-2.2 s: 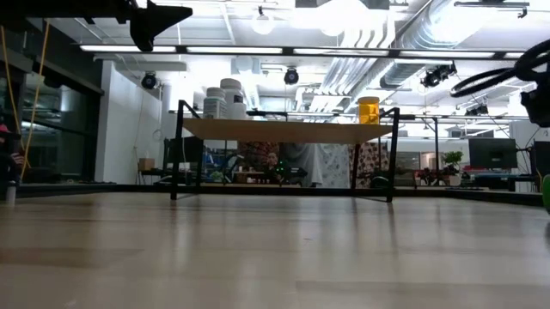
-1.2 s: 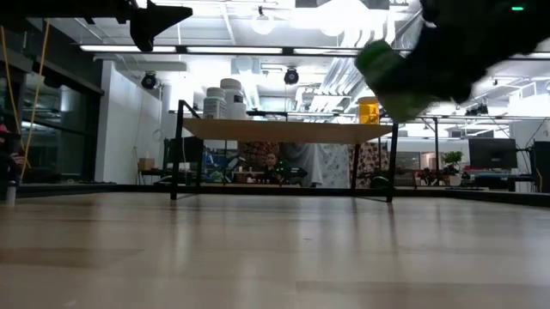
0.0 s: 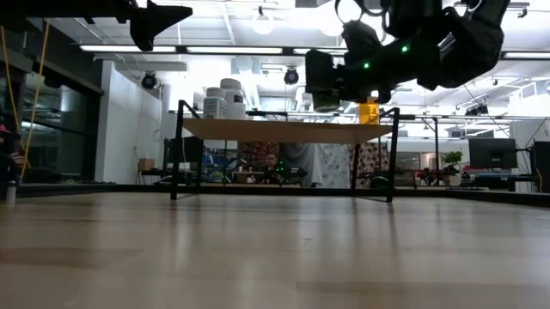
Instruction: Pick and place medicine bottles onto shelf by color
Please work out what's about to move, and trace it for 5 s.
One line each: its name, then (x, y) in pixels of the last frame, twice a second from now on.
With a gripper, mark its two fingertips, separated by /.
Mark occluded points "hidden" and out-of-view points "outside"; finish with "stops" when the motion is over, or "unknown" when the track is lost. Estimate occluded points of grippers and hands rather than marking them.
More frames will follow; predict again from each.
green medicine bottle: (325, 82) (303, 88) (312, 88) (314, 86) (327, 94) (334, 99) stops
robot's right gripper: (306, 90)/(323, 94) (287, 95)/(306, 97) (296, 96)/(316, 96) (297, 96)/(316, 96) (311, 101)/(327, 105) (319, 103)/(336, 106) (319, 109)/(337, 112) (319, 110)/(337, 112) (316, 111)/(341, 114) (318, 103)/(344, 106) (317, 93)/(343, 97)

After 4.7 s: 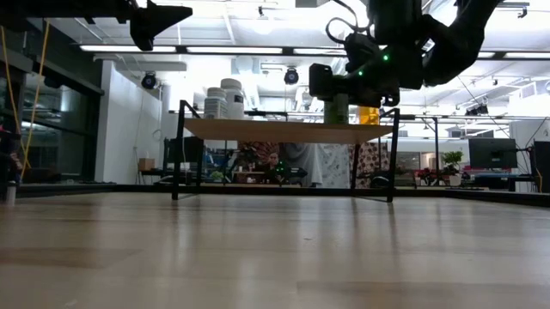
small white bottle: hidden hidden hidden hidden hidden hidden hidden hidden hidden (459, 52) (392, 41)
robot's right gripper: (318, 98)/(343, 102) (315, 81)/(340, 86) (330, 35)/(354, 41) outside outside/(417, 7) outside outside outside outside outside (385, 15)/(390, 24)

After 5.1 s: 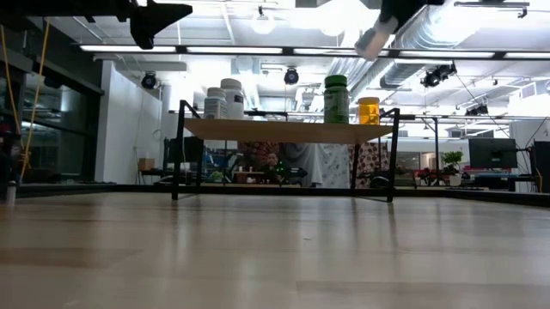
small white bottle: (376, 39) (379, 77) (381, 103) (379, 109) (378, 110) stops
robot's left gripper: (192, 7)/outside (192, 7)/outside (192, 7)/outside (192, 7)/outside (192, 7)/outside (192, 7)/outside (192, 9)/outside (192, 12)/outside (192, 21)/outside (190, 12)/outside (184, 3)/outside
robot's right gripper: (386, 28)/(392, 34) (384, 72)/(392, 75) (383, 96)/(392, 98) (380, 98)/(393, 100) (371, 99)/(383, 101) (378, 88)/(388, 91) (396, 42)/(400, 51) (369, 9)/(360, 30) outside/(343, 5) stops

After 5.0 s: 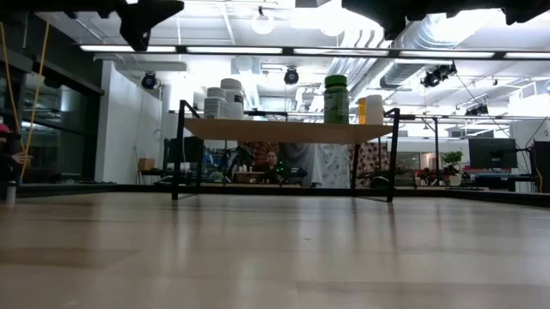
white bottle with yellow label: hidden hidden hidden hidden hidden hidden hidden (163, 24) (233, 78) (236, 96) (235, 99)
robot's left gripper: (184, 3)/outside (113, 24)/outside outside outside outside outside outside outside (239, 60)/(244, 54) (231, 84)/(240, 81) (226, 88)/(238, 84)
robot's right gripper: outside/(343, 4) outside/(343, 8) outside/(343, 12) outside/(343, 11) (345, 5)/(342, 16) stops

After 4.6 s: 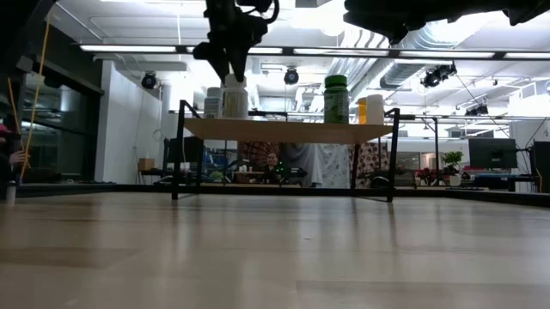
robot's left gripper: (229, 86)/(239, 82) (228, 88)/(240, 83) (236, 75)/(249, 69) (250, 12)/(262, 0) (128, 8)/outside outside outside outside outside outside outside

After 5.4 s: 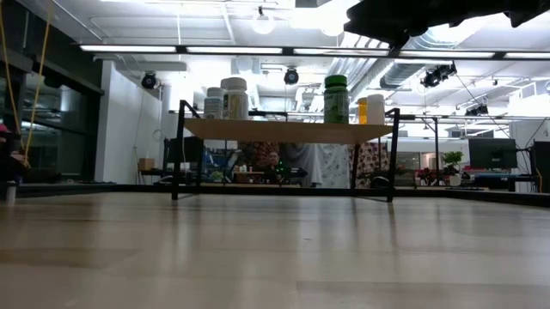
pink medicine bottle: hidden hidden hidden hidden (167, 28) (228, 19) stops
robot's left gripper: outside outside outside (6, 136)/outside (184, 43)/(171, 37) (234, 28)/(232, 19) stops
robot's right gripper: (347, 17)/(344, 28) (347, 17)/(344, 28) (347, 17)/(344, 28) (347, 17)/(344, 28) (347, 19)/(344, 30) outside/(330, 7) outside/(279, 16) outside/(232, 18) outside/(228, 12) outside/(227, 6) outside/(227, 8)

